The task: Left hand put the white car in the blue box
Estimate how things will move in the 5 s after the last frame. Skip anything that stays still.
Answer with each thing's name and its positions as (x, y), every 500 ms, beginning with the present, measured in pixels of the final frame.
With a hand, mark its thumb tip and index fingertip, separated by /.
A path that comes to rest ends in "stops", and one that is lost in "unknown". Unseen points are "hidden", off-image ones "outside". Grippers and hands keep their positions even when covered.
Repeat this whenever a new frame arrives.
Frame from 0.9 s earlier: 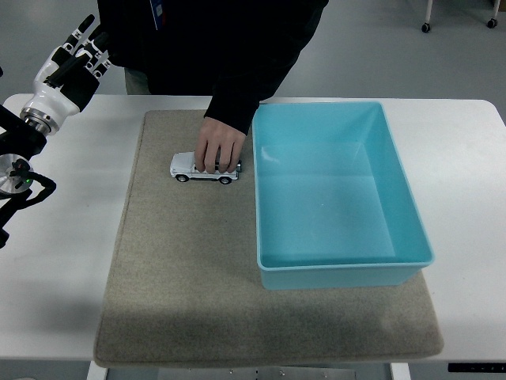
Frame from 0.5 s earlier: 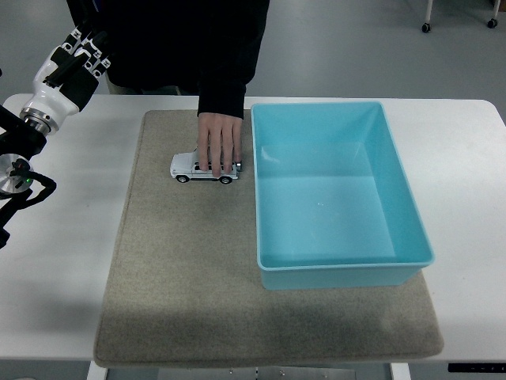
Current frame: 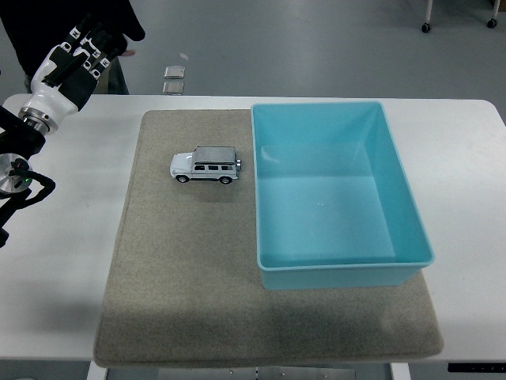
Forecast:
left robot hand: (85, 55)/(89, 16) (84, 58)/(87, 18) (73, 58)/(73, 20) (72, 60)/(74, 17) (110, 81)/(119, 29) (171, 129)/(175, 71) (191, 170)/(205, 112) (204, 179)/(221, 128) (211, 175)/(227, 132) (214, 180)/(229, 136) (214, 182)/(226, 146)

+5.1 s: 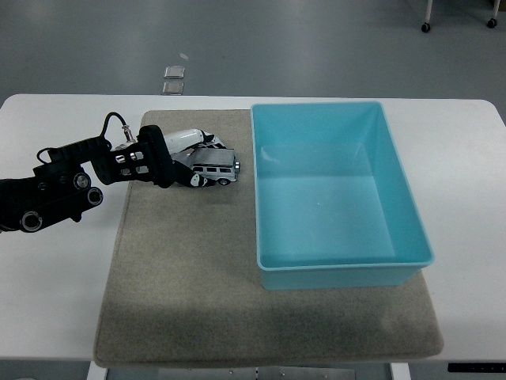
white toy car: (206, 166) (203, 165) (199, 84) (275, 118) (323, 190) (325, 221) stops
left robot hand: (214, 183)/(225, 149) (213, 181)/(221, 148) (207, 103)/(217, 66) (277, 139)/(298, 103) (320, 209)/(348, 180) (321, 238)/(353, 212) (321, 213)/(364, 171) (272, 80)/(287, 54) (167, 8)/(158, 0) (106, 28)/(98, 4) (97, 42)/(90, 12)

